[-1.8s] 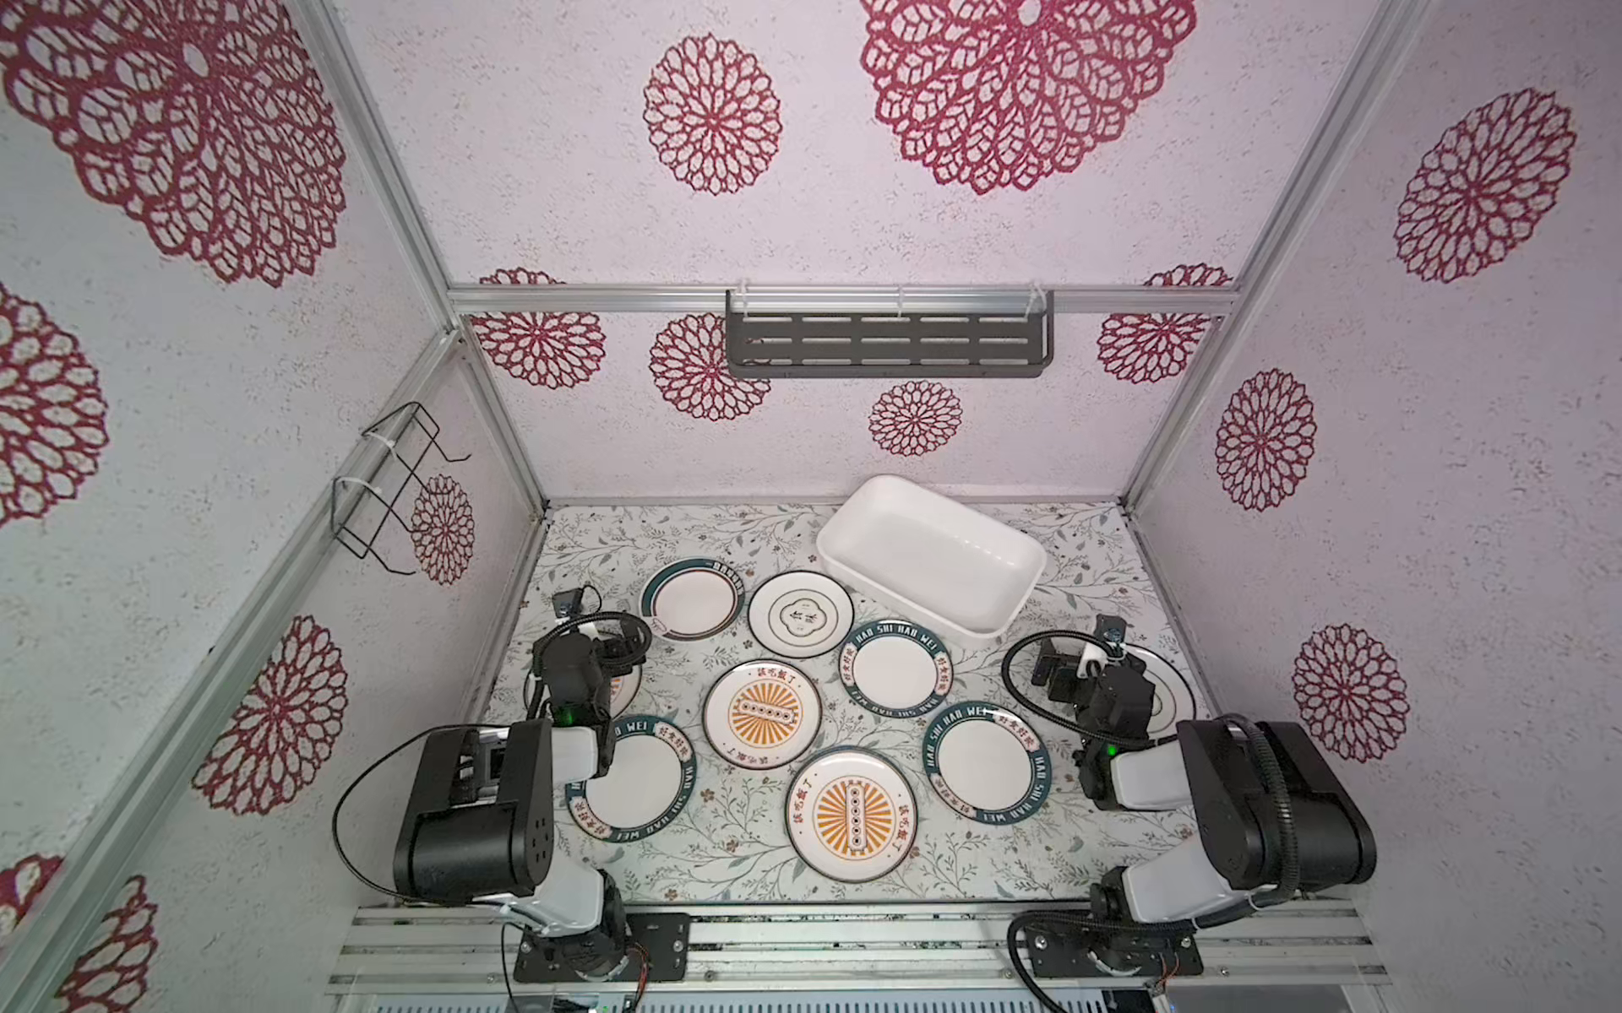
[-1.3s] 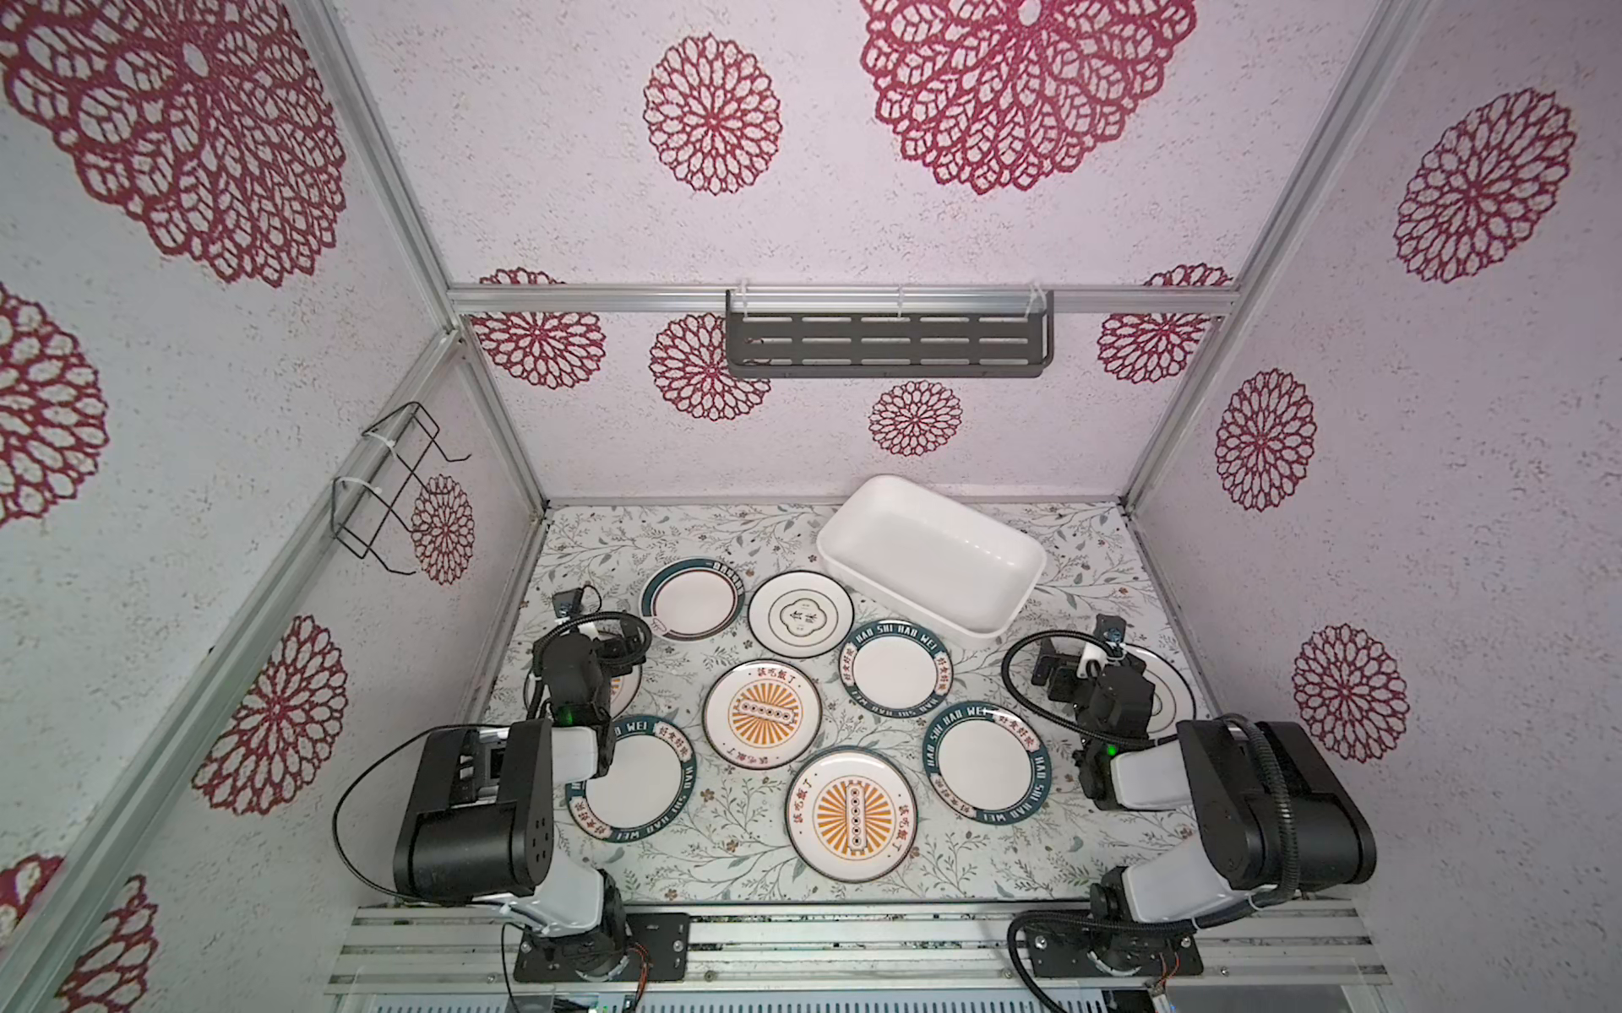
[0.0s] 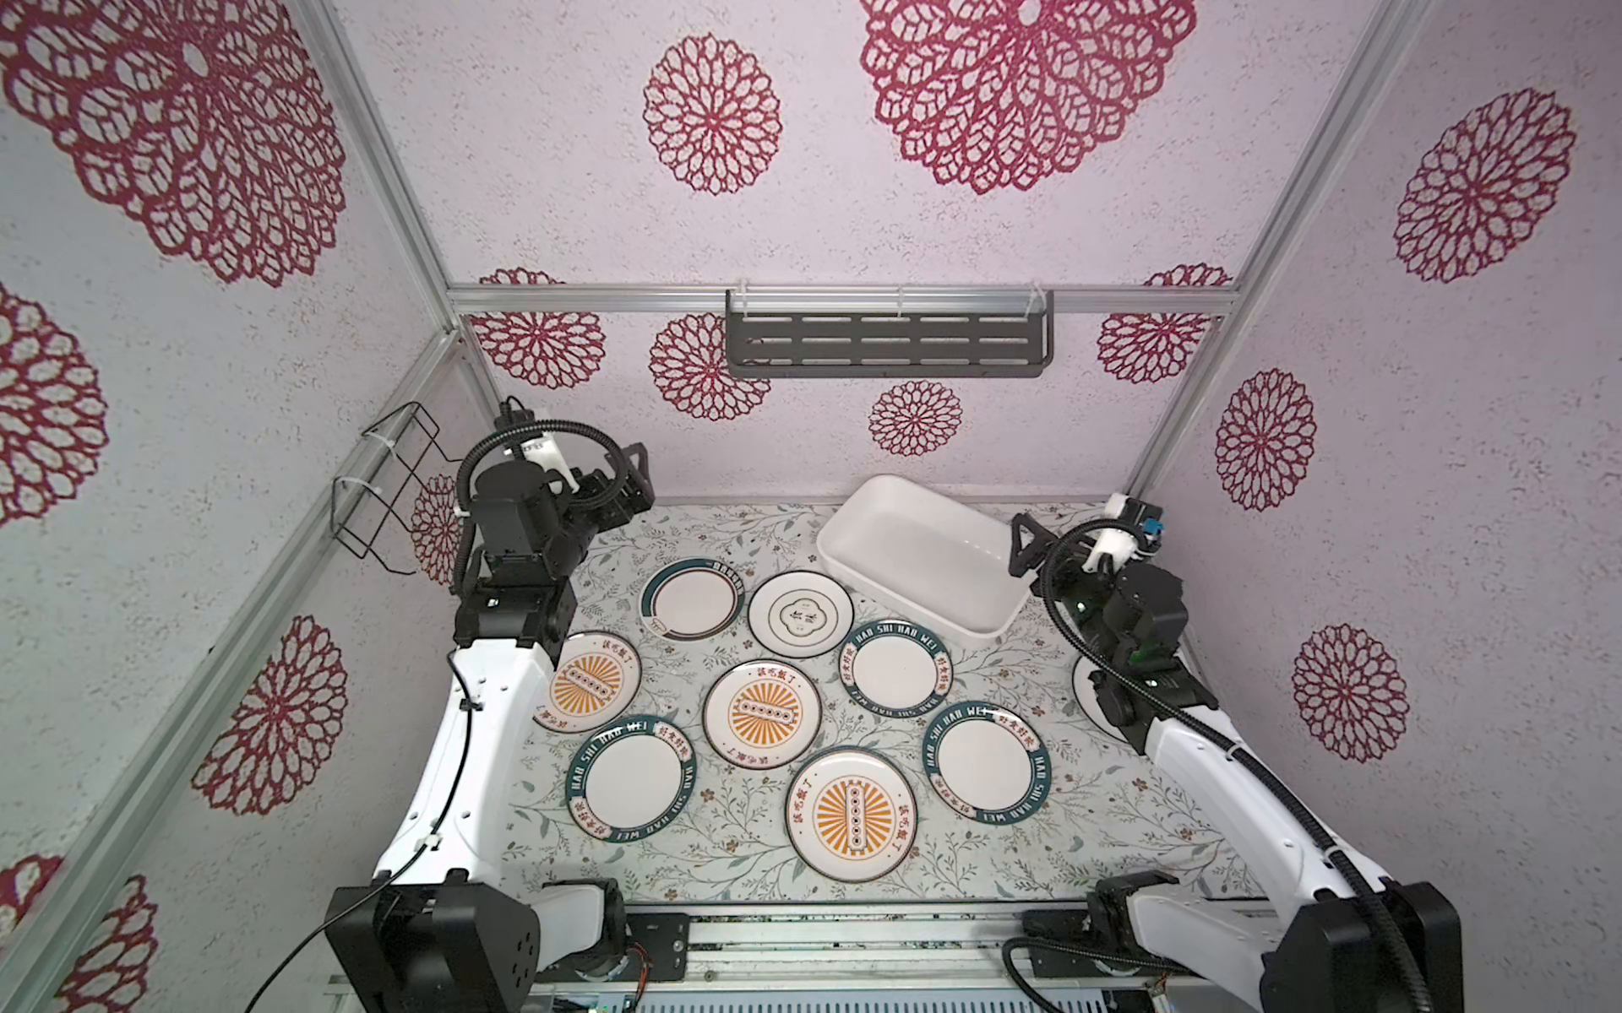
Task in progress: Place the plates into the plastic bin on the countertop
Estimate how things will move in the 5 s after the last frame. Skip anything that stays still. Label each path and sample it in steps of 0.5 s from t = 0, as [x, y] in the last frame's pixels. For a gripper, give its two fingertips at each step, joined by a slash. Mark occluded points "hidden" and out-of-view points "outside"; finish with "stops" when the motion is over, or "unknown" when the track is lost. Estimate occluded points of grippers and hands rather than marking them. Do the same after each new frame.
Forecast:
white plate with green and red rim: [692, 598] [692, 598] [692, 598] [692, 598] [692, 598] [692, 598] [692, 598] [694, 570] [696, 535] [740, 499] [841, 487]
robot's left gripper: [585, 473]/[645, 450] [703, 523]/[741, 487] [671, 553]/[696, 506] [671, 623]/[689, 568] [679, 670]/[691, 612] [684, 661]/[689, 613] [684, 646]/[686, 608] [681, 640]/[681, 634] [675, 608]/[676, 604] [701, 538]/[702, 534] [815, 523]/[817, 519]
robot's right gripper: [1011, 520]/[1064, 536] [881, 530]/[916, 552] [881, 516]/[920, 544] [908, 534]/[957, 562] [953, 534]/[992, 560] [958, 546]/[991, 570] [972, 551]/[1005, 582] [983, 555]/[1015, 591] [976, 543]/[1008, 579] [956, 520]/[974, 557] [943, 530]/[957, 562]

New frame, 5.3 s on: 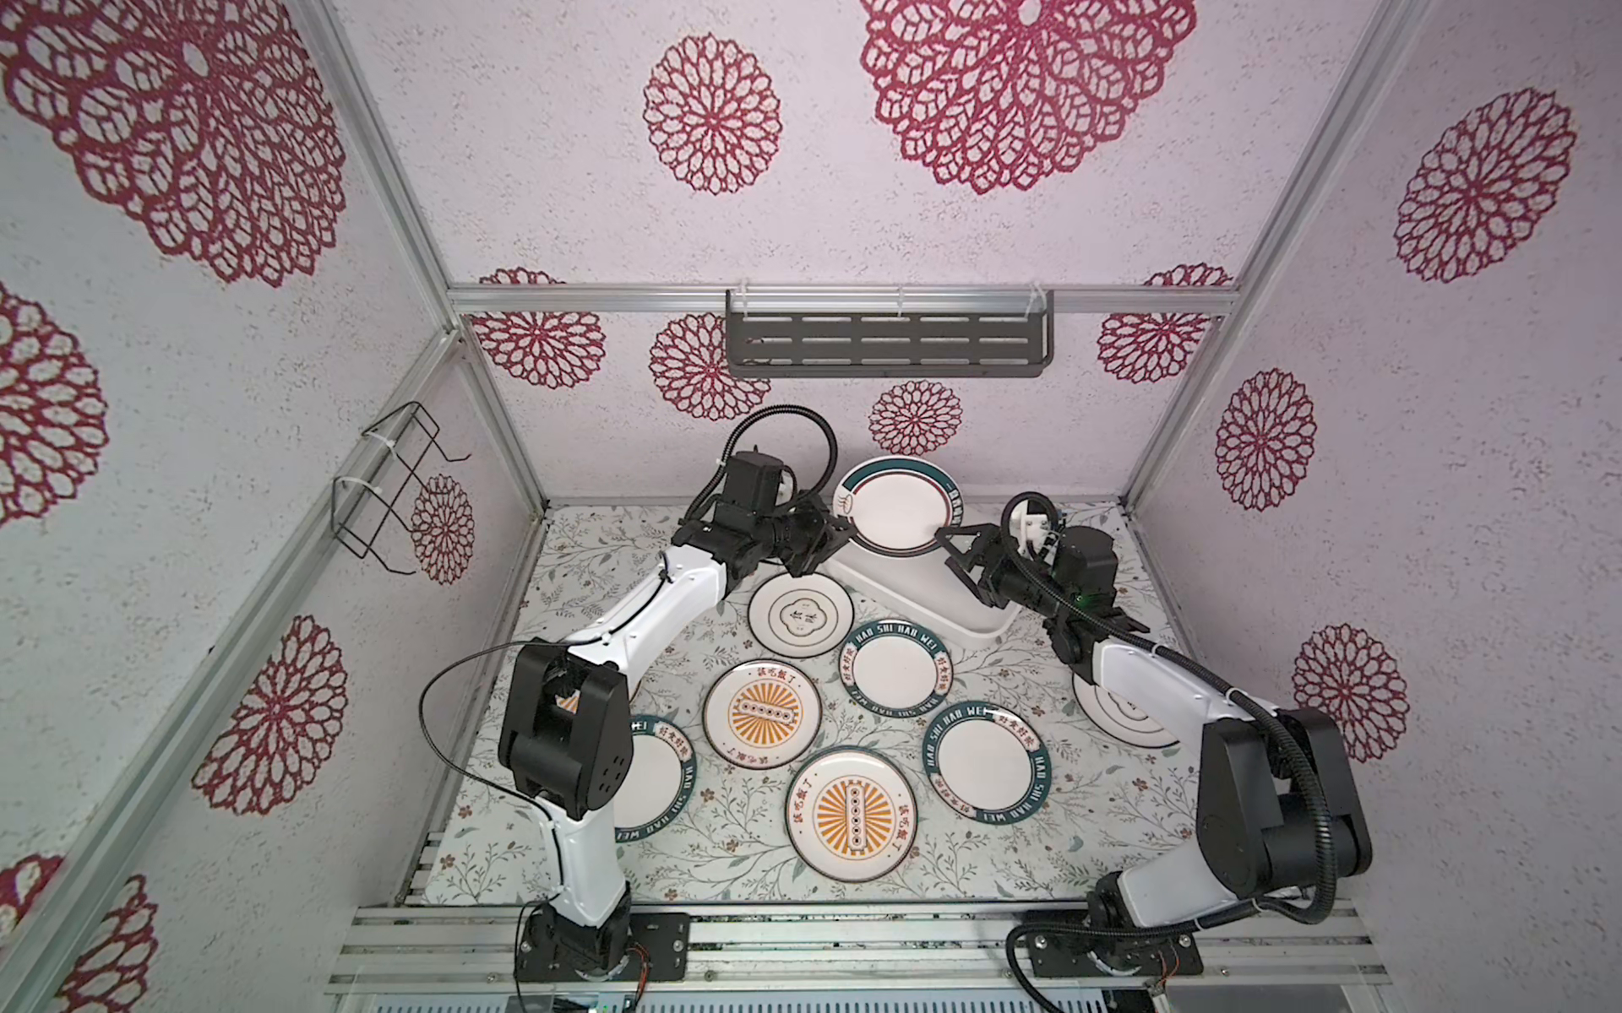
white plate with green and red rim: [897, 504] [903, 513] [910, 518] [921, 527] [913, 546] [907, 548] stops
robot's left gripper: [853, 532]/[855, 529] [859, 539]/[862, 536] [849, 554]/[874, 520] [763, 545]/[810, 508] [704, 555]/[751, 518] [701, 552]/[749, 519] [710, 538]/[754, 500] [740, 507]/[762, 450] [748, 469]/[762, 405] [748, 475]/[760, 411] [727, 471]/[738, 407]
robot's right gripper: [936, 534]/[948, 560] [936, 538]/[939, 547] [945, 549]/[946, 551] [955, 547]/[957, 549] [945, 564]/[947, 566] [935, 566]/[936, 569] [925, 551]/[941, 573] [929, 515]/[959, 548] [941, 499]/[978, 537] [946, 504]/[985, 542] [948, 506]/[989, 543]

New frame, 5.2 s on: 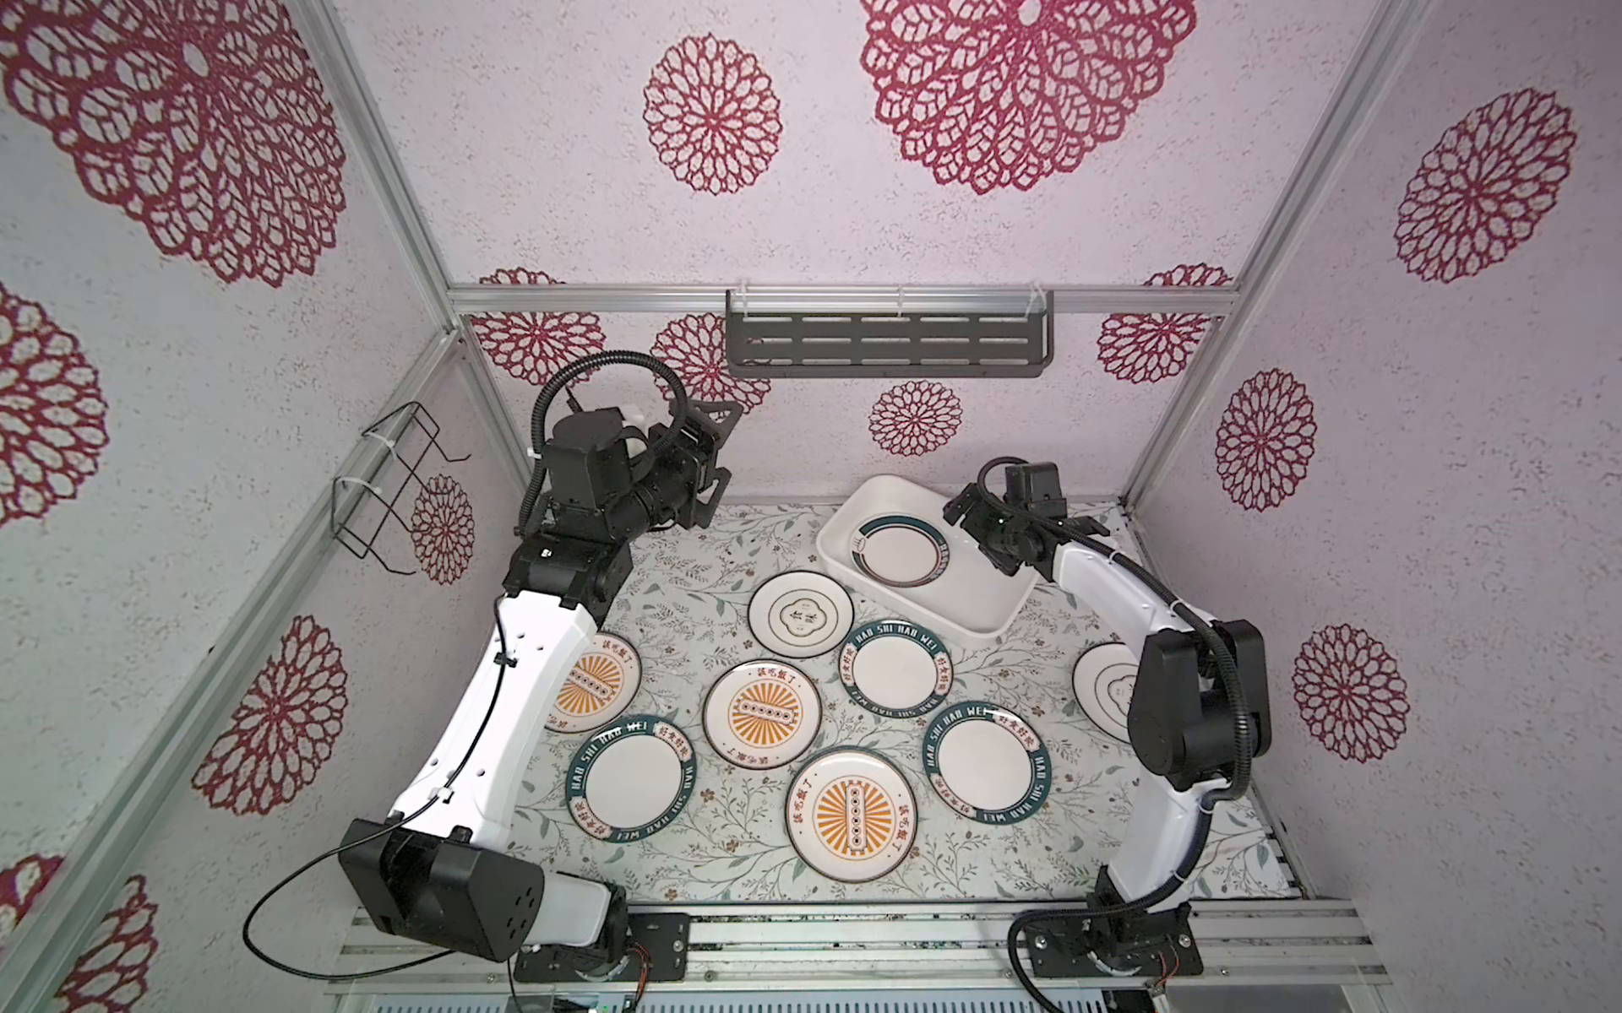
orange sunburst plate: [583, 681] [583, 681] [583, 681] [583, 681] [583, 681] [583, 681] [582, 674] [580, 661] [686, 609] [792, 556] [879, 513]
robot's left gripper: [726, 471]/[738, 407] [642, 579]/[661, 519] [549, 704]/[578, 636] [556, 775]/[568, 706] [564, 774]/[567, 715] [567, 759]/[566, 713] [563, 737]/[560, 707] [569, 709]/[569, 705] [596, 635]/[596, 631] [723, 521]/[724, 517] [841, 545]/[843, 542]
robot's right gripper: [948, 507]/[989, 544] [934, 509]/[973, 547] [818, 512]/[849, 536] [810, 532]/[838, 553] [780, 520]/[796, 539] [777, 529]/[796, 549] [779, 532]/[801, 552] [782, 530]/[806, 549] [845, 520]/[871, 544] [930, 508]/[961, 537] [931, 518]/[957, 544]

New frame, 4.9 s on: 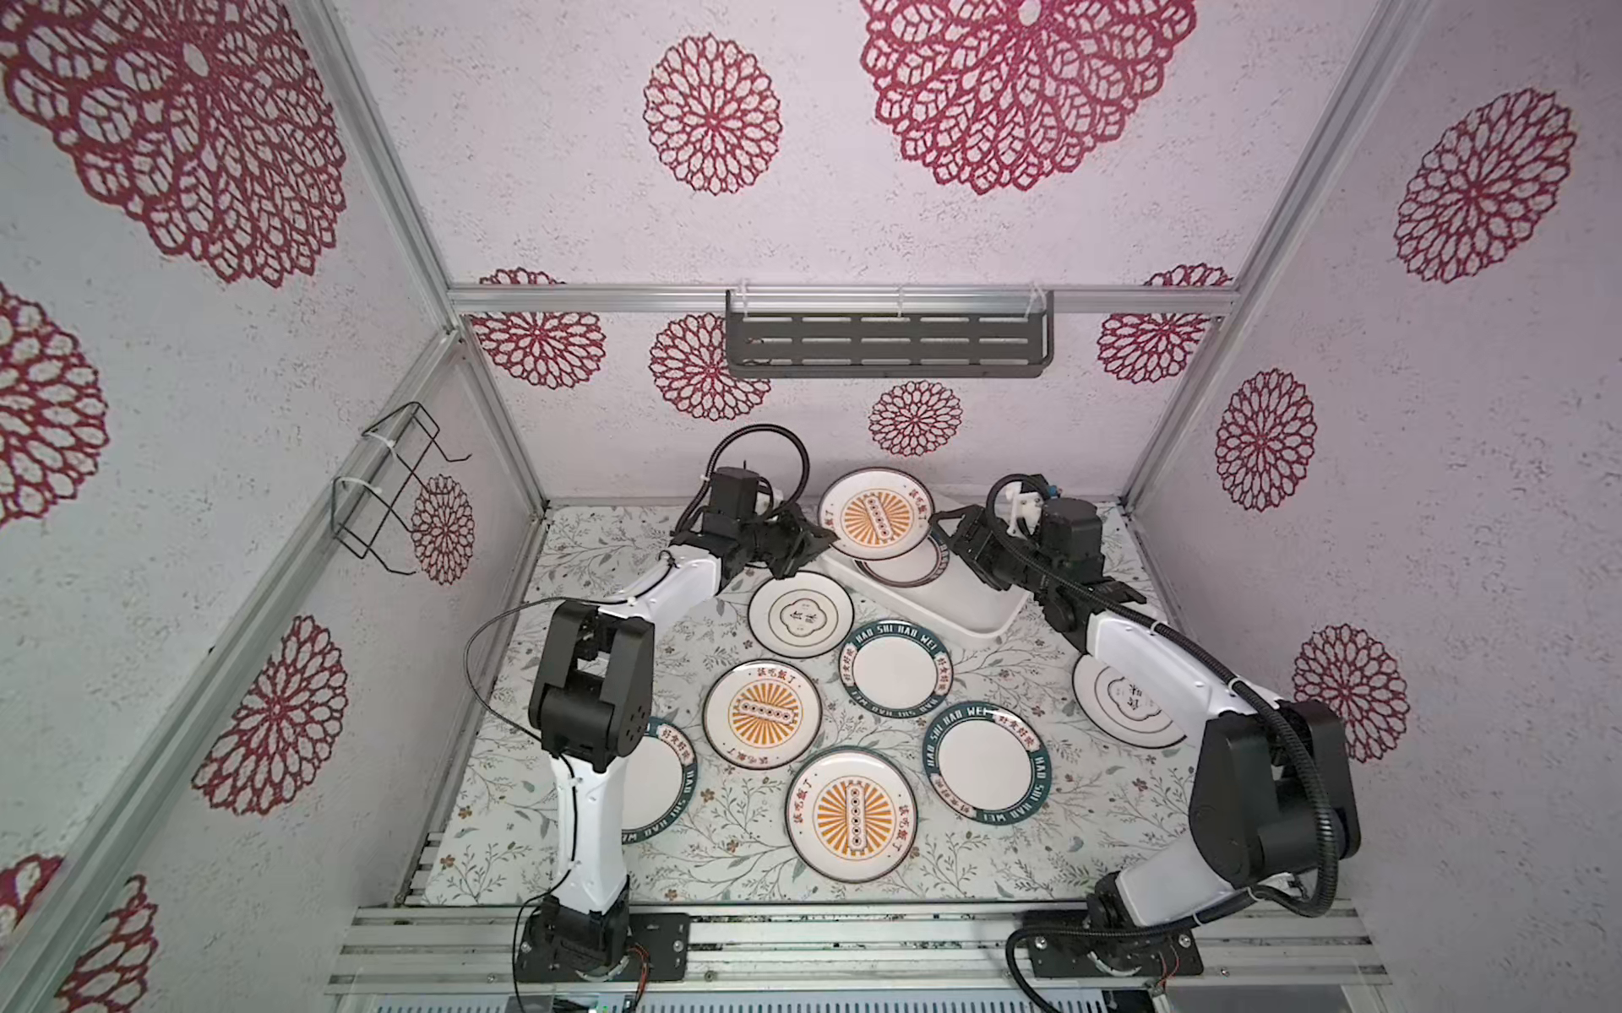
orange sunburst plate: [877, 514] [890, 509] [892, 499] [892, 501] [898, 509] [909, 530] [910, 541] stops
robot's left gripper: [832, 538]/[834, 535] [848, 536]/[850, 533] [852, 527]/[854, 524] [854, 528]/[856, 525] [860, 536]/[867, 526] [806, 545]/[844, 508] [743, 554]/[789, 521] [707, 558]/[753, 525] [699, 571]/[747, 537] [679, 577]/[729, 543] [616, 657]/[663, 609]
robot's right gripper: [932, 519]/[960, 545] [932, 532]/[948, 550] [937, 527]/[938, 529] [934, 527]/[936, 532] [932, 528]/[933, 531] [945, 549]/[946, 551] [940, 559]/[942, 561] [935, 556]/[937, 559] [926, 547]/[943, 568] [917, 548]/[941, 573] [912, 527]/[951, 556]

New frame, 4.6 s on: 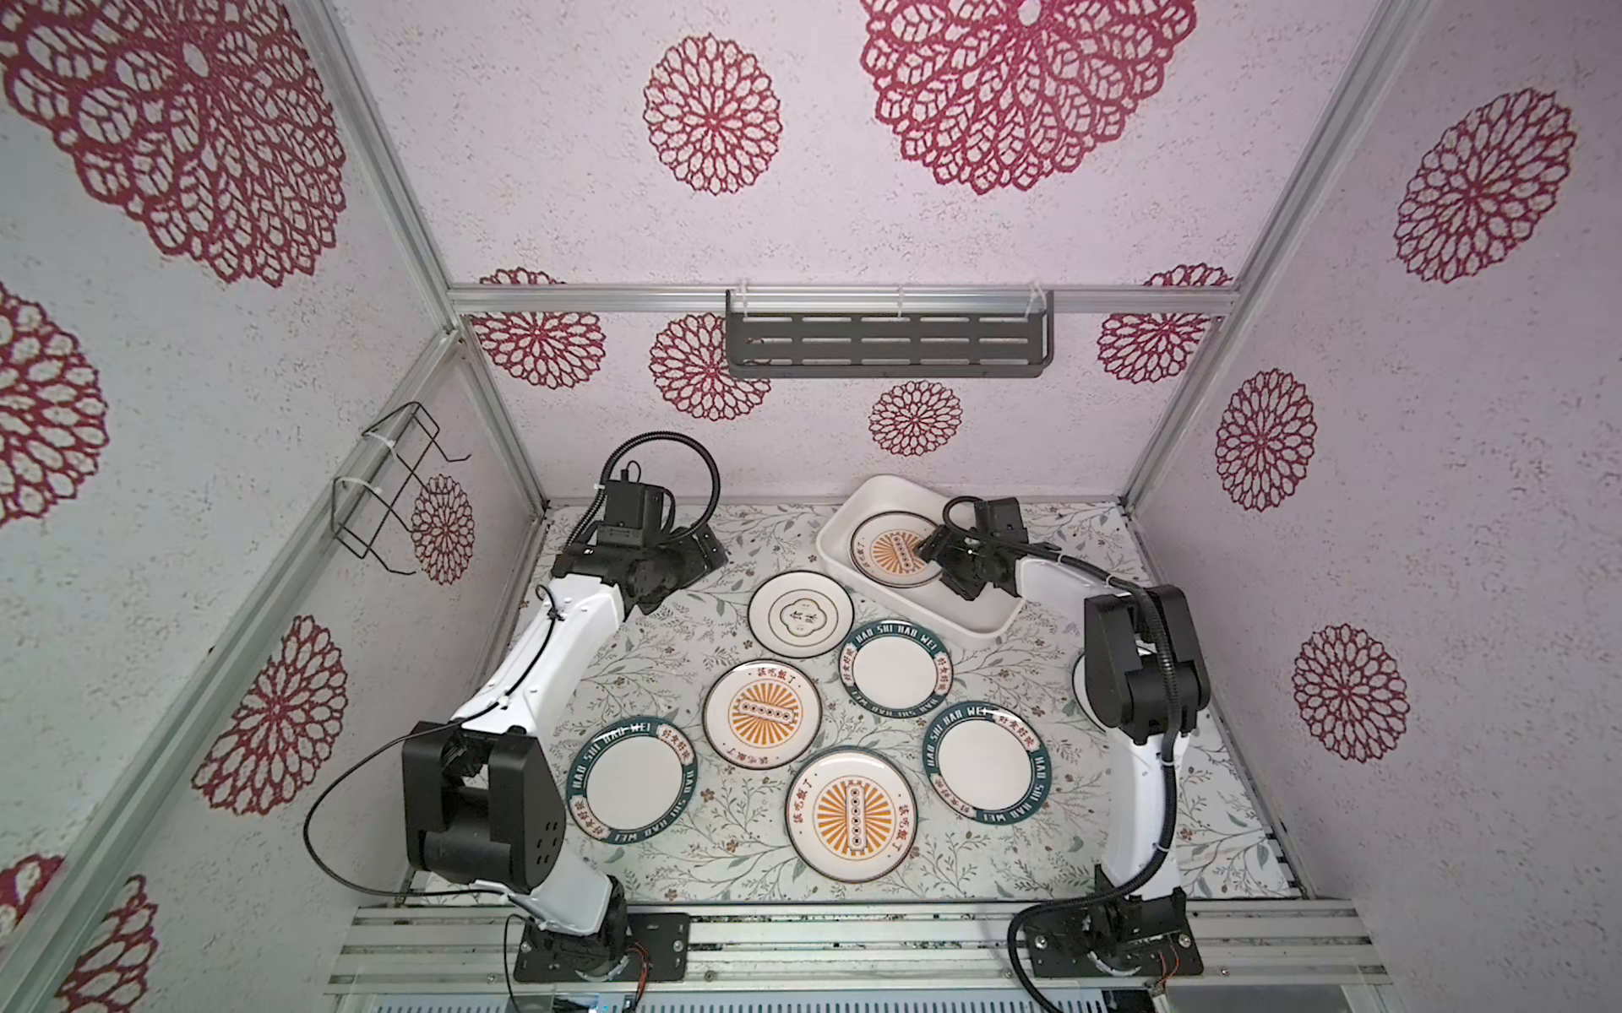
plate with lettered teal rim: [629, 777] [629, 777] [629, 777] [630, 777] [638, 739] [658, 652] [668, 613] [671, 600] [690, 563] [792, 542] [852, 536]
robot's left gripper: [669, 584]/[721, 549] [596, 708]/[639, 651] [591, 835]/[615, 758] [620, 861]/[638, 786] [631, 813]/[648, 743] [636, 683]/[656, 640] [630, 646]/[640, 614] [636, 634]/[639, 626] [634, 592]/[636, 588] [753, 559]/[755, 556] [807, 541]/[810, 538]
robot's right gripper: [916, 548]/[945, 575] [905, 524]/[945, 549] [885, 561]/[927, 579] [895, 577]/[937, 595] [896, 576]/[939, 593] [885, 548]/[930, 568] [874, 541]/[920, 564] [873, 530]/[920, 553] [877, 541]/[924, 562] [906, 544]/[939, 567] [905, 547]/[920, 564]

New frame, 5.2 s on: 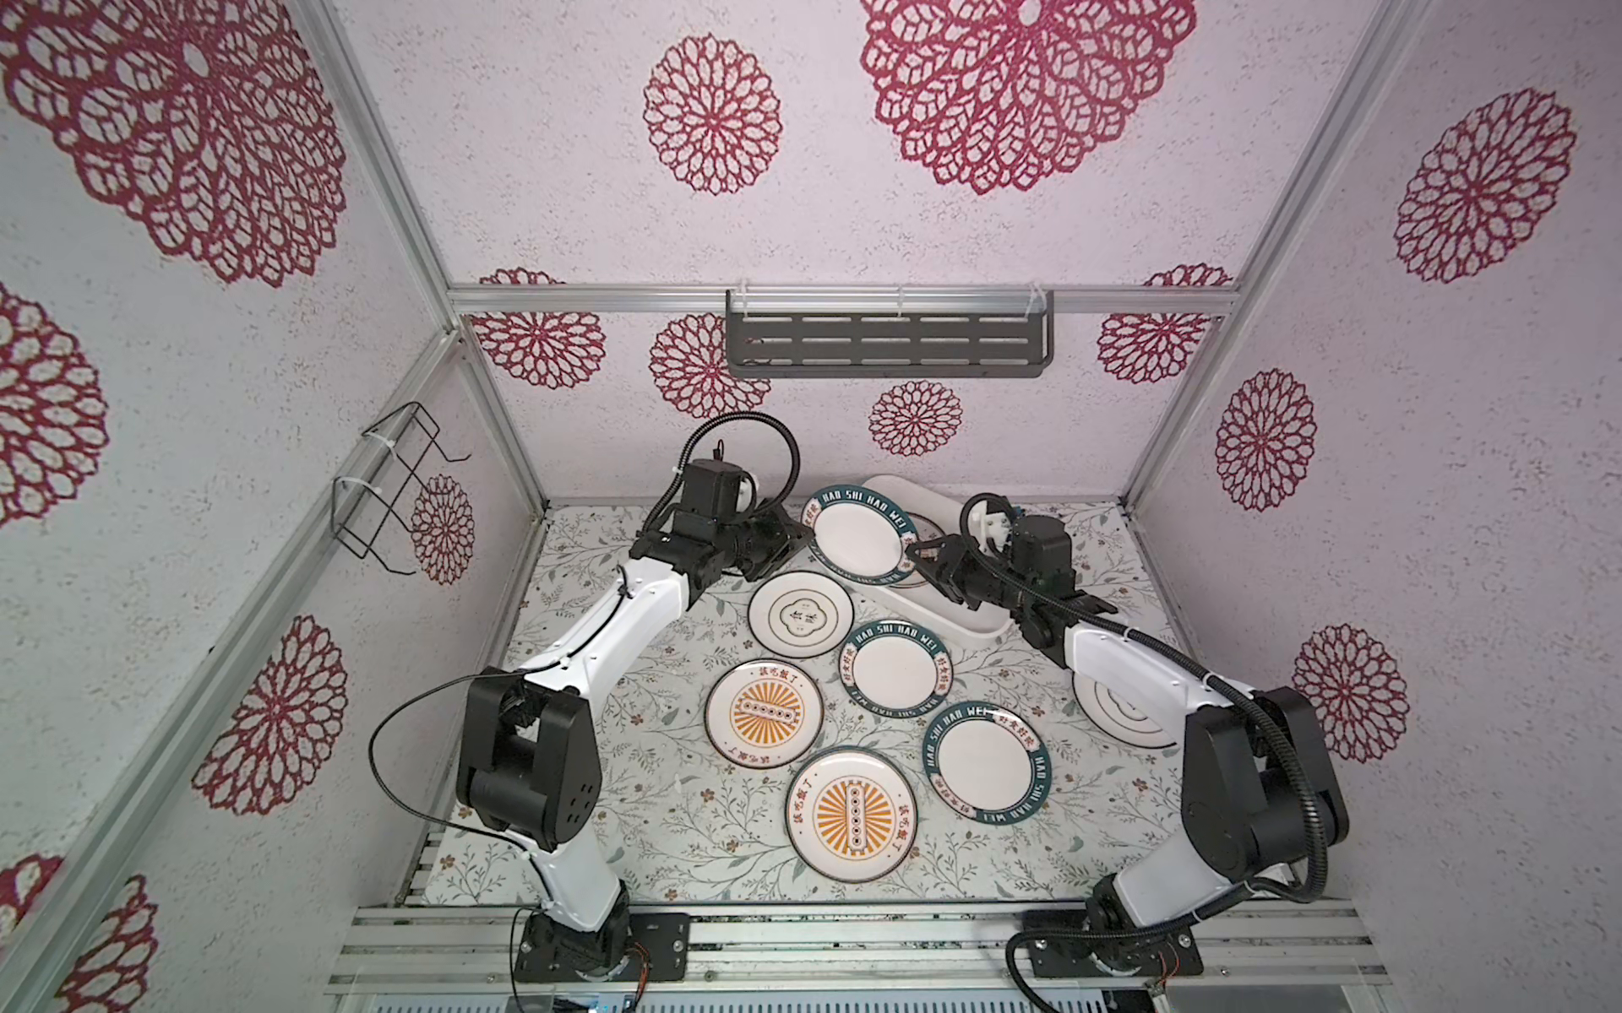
plate with lettered teal rim: [859, 534] [867, 527] [873, 533] [897, 543] [922, 551] [910, 543] stops
robot's left gripper: [810, 538]/[815, 533] [821, 544]/[826, 540] [810, 554]/[845, 521] [749, 550]/[797, 516] [702, 547]/[753, 516] [671, 540]/[719, 506] [675, 535]/[721, 502] [672, 556]/[718, 522] [676, 610]/[723, 572] [688, 722]/[734, 677] [701, 750]/[738, 707]
robot's right gripper: [908, 548]/[918, 560] [916, 547]/[917, 549] [916, 552]/[917, 554] [947, 555]/[948, 557] [964, 559]/[965, 561] [950, 553]/[951, 555] [940, 549]/[941, 551] [938, 551]/[951, 565] [933, 537]/[961, 563] stops

